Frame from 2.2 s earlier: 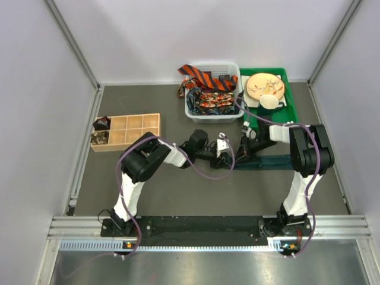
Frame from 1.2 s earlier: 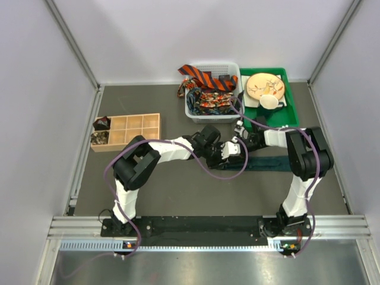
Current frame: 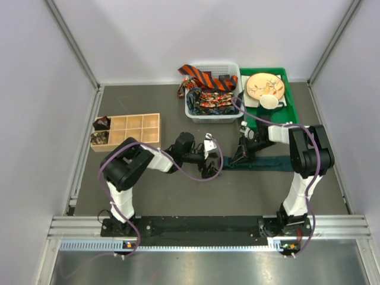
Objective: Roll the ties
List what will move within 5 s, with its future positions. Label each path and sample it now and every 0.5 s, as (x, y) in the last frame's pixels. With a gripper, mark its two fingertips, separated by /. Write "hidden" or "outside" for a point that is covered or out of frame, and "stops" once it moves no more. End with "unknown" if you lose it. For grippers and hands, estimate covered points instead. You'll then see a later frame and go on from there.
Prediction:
robot's left gripper: (219, 157)/(222, 174) (230, 156)/(231, 170) (232, 161)/(233, 167) (222, 162)/(223, 168) (221, 162)/(222, 169) (221, 163)/(221, 169) (217, 157)/(220, 172) (223, 156)/(225, 170) (230, 158)/(231, 168) (224, 160)/(225, 167) (222, 160)/(223, 166)
robot's right gripper: (231, 164)/(231, 164) (232, 164)/(232, 164) (233, 164)/(233, 164) (231, 157)/(237, 160) (222, 158)/(226, 161) (222, 162)/(222, 162) (227, 163)/(227, 163) (231, 164)/(231, 164) (231, 164)/(231, 164) (233, 161)/(237, 163) (223, 158)/(228, 162)

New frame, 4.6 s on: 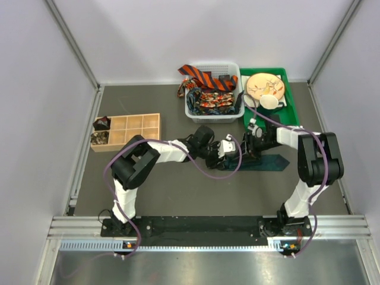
robot's left gripper: (223, 160)/(224, 167) (222, 160)/(222, 167) (218, 156)/(221, 169) (225, 155)/(226, 169) (230, 160)/(231, 167) (226, 159)/(227, 167) (226, 159)/(227, 167) (221, 154)/(224, 169) (230, 155)/(232, 168) (233, 159)/(234, 165) (228, 159)/(228, 166)
robot's right gripper: (233, 159)/(238, 162) (223, 159)/(227, 162) (227, 162)/(227, 162) (232, 163)/(232, 163) (234, 163)/(234, 163) (234, 159)/(239, 162) (230, 159)/(230, 160) (232, 160)/(232, 160) (235, 160)/(235, 160) (237, 159)/(238, 160) (232, 159)/(239, 164)

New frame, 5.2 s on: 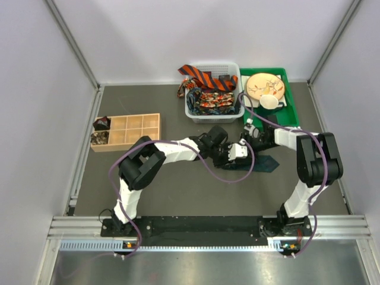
dark teal tie: (253, 163) (252, 163) (250, 162) (251, 162) (252, 163) (249, 163) (246, 160) (245, 160) (241, 164) (238, 167) (238, 166)
robot's left gripper: (228, 159)/(228, 166) (222, 156)/(224, 169) (226, 154)/(227, 168) (237, 156)/(239, 169) (238, 155)/(238, 171) (234, 155)/(234, 173) (231, 158)/(231, 167) (230, 159)/(230, 166) (223, 166)/(223, 172) stops
robot's right gripper: (230, 159)/(235, 162) (231, 162)/(231, 162) (235, 162)/(235, 162) (242, 164)/(242, 164) (242, 165)/(242, 165) (236, 165)/(236, 165) (232, 163)/(232, 163) (236, 155)/(239, 156) (233, 161)/(237, 164) (221, 163)/(225, 165) (224, 165)/(224, 165)

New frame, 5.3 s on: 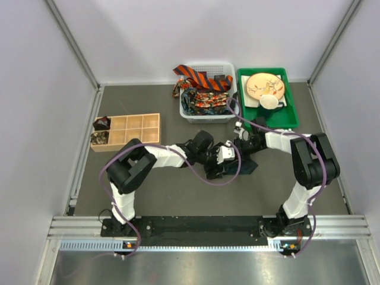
robot's left gripper: (221, 161)/(223, 177) (224, 159)/(226, 173) (229, 162)/(229, 167) (229, 162)/(230, 168) (229, 160)/(230, 167) (228, 160)/(229, 166) (228, 159)/(229, 166) (228, 159)/(229, 167) (221, 155)/(225, 172) (229, 157)/(230, 171) (234, 160)/(235, 167)
robot's right gripper: (226, 166)/(226, 166) (229, 166)/(229, 166) (231, 164)/(231, 164) (233, 159)/(236, 160) (239, 164)/(239, 164) (235, 162)/(238, 164) (228, 157)/(234, 162) (230, 162)/(230, 162) (232, 163)/(232, 163) (236, 163)/(236, 163) (237, 163)/(237, 163)

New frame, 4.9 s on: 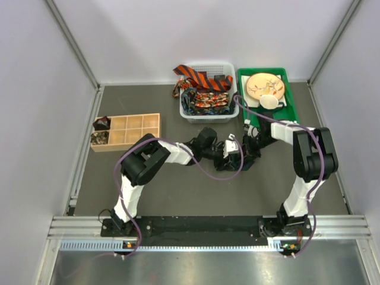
robot's right gripper: (237, 163)/(237, 163) (238, 161)/(242, 163) (230, 157)/(234, 159) (232, 159)/(232, 159) (235, 159)/(235, 159) (236, 158)/(236, 158) (238, 157)/(244, 159) (240, 154)/(252, 161) (234, 157)/(239, 161) (234, 161)/(238, 164) (237, 162)/(237, 163)

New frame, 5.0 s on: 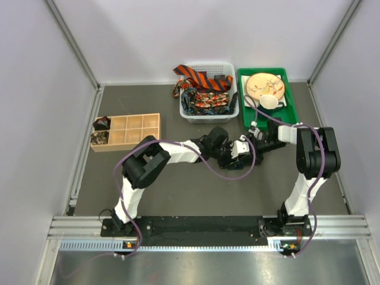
dark teal tie: (236, 161) (236, 161) (235, 160) (234, 158) (234, 154) (233, 155) (232, 157) (233, 156) (231, 153) (229, 150) (226, 133)
robot's left gripper: (233, 159)/(235, 166) (233, 159)/(235, 166) (233, 159)/(234, 166) (222, 154)/(226, 171) (217, 146)/(222, 165) (221, 150)/(225, 168) (226, 152)/(229, 170) (231, 154)/(232, 168) (231, 158)/(231, 168) (210, 138)/(220, 153) (197, 132)/(206, 131)
robot's right gripper: (235, 161)/(240, 165) (235, 159)/(240, 164) (237, 161)/(237, 161) (238, 160)/(238, 160) (238, 156)/(238, 156) (234, 160)/(234, 160) (231, 160)/(231, 160) (230, 161)/(230, 161) (229, 161)/(230, 161) (234, 152)/(234, 152) (230, 136)/(230, 136)

